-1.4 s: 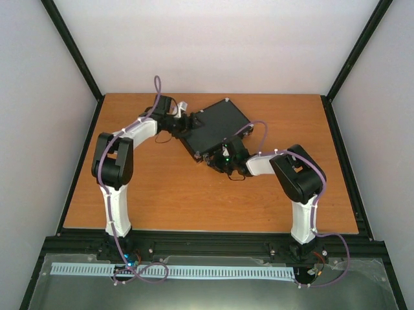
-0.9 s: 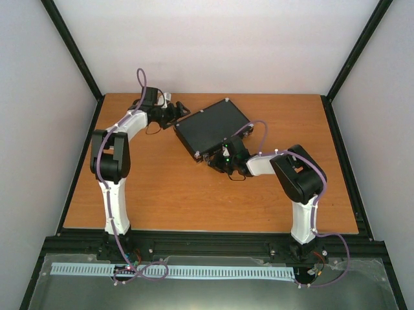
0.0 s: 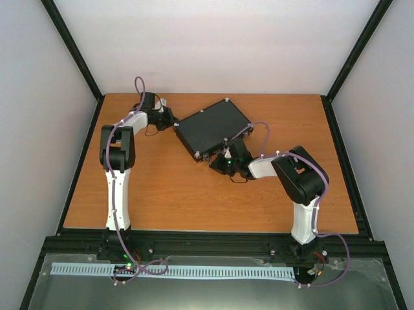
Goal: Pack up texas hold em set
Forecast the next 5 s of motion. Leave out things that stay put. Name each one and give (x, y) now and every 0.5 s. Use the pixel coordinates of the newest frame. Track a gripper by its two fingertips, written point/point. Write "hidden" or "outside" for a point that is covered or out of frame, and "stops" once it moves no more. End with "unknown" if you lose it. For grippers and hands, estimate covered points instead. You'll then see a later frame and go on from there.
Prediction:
black poker case: (213, 129) (213, 129) (213, 128) (216, 128) (216, 128) (216, 128) (216, 126) (218, 123) stops
robot's left gripper: (179, 121)/(179, 121) (179, 124)/(179, 124) (178, 125)/(178, 125) (180, 125)/(180, 125) (180, 126)/(180, 126) (180, 126)/(180, 126) (179, 126)/(179, 126) (184, 127)/(184, 127) (168, 120)/(168, 120) (182, 109)/(182, 109) (189, 112)/(189, 112)
robot's right gripper: (210, 166)/(210, 166) (210, 165)/(211, 165) (204, 163)/(204, 163) (209, 169)/(209, 169) (211, 162)/(211, 163) (209, 159)/(210, 159) (207, 157)/(207, 157) (208, 154)/(209, 154) (213, 155)/(213, 155) (209, 157)/(210, 157) (212, 158)/(212, 158)

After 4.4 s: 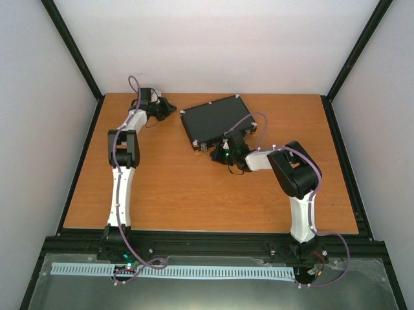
robot's left gripper: (177, 109)/(177, 109) (188, 110)/(188, 110) (190, 115)/(190, 115) (190, 116)/(190, 116) (190, 116)/(190, 116) (190, 118)/(190, 118) (190, 118)/(190, 118) (190, 119)/(190, 119) (190, 119)/(190, 119) (190, 118)/(190, 118) (181, 120)/(192, 111)
robot's right gripper: (211, 156)/(211, 156) (208, 157)/(208, 157) (214, 159)/(215, 159) (212, 159)/(212, 159) (209, 158)/(209, 158) (219, 167)/(219, 167) (216, 159)/(216, 159) (218, 155)/(218, 156) (217, 154)/(217, 155) (217, 153)/(217, 153) (222, 153)/(240, 158)

